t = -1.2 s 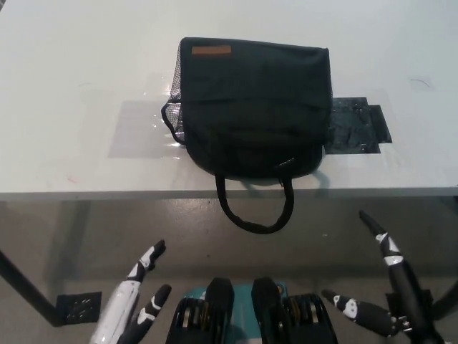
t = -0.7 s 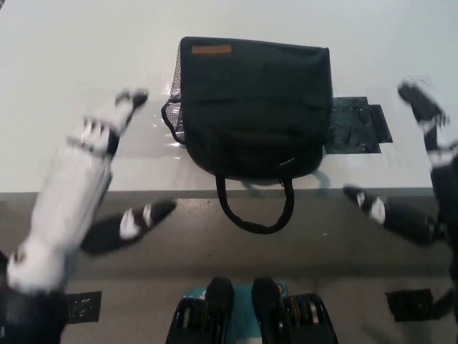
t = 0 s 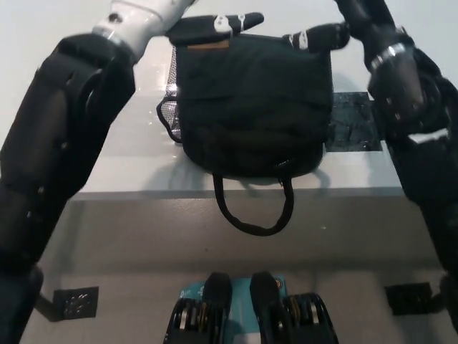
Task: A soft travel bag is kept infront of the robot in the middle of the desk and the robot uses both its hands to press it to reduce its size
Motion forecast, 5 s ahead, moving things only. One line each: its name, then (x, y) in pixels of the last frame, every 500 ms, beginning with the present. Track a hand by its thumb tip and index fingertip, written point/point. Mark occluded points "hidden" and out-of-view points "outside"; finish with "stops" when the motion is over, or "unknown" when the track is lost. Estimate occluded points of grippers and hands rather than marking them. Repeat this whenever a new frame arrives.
black soft travel bag: (253, 109) (253, 109) (253, 109) (253, 109) (250, 124) (248, 145) (248, 152) (246, 146) (244, 136) (243, 132) (243, 132)
left robot hand: (262, 17)/(228, 0) (255, 22)/(229, 0) (266, 16)/(237, 0) (281, 5)/(244, 0) (266, 67)/(230, 46) (257, 117)/(227, 90) (256, 129)/(228, 102) (246, 107)/(217, 82) (219, 38)/(181, 29) (208, 10)/(165, 0) (185, 114)/(159, 74)
right robot hand: (280, 39)/(311, 0) (258, 55)/(289, 0) (249, 53)/(286, 0) (245, 58)/(282, 0) (242, 93)/(269, 37) (239, 134)/(270, 85) (240, 148)/(271, 98) (239, 132)/(270, 79) (242, 51)/(290, 28) (275, 23)/(336, 0) (331, 113)/(396, 49)

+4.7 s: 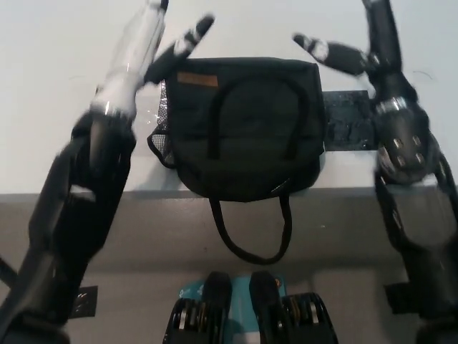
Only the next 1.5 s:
left robot hand: (211, 17)/(168, 0) (167, 178)/(152, 124) (112, 326)/(122, 258) (135, 343)/(158, 264)
right robot hand: (295, 37)/(358, 0) (356, 164)/(421, 82) (349, 336)/(409, 252) (337, 314)/(386, 244)

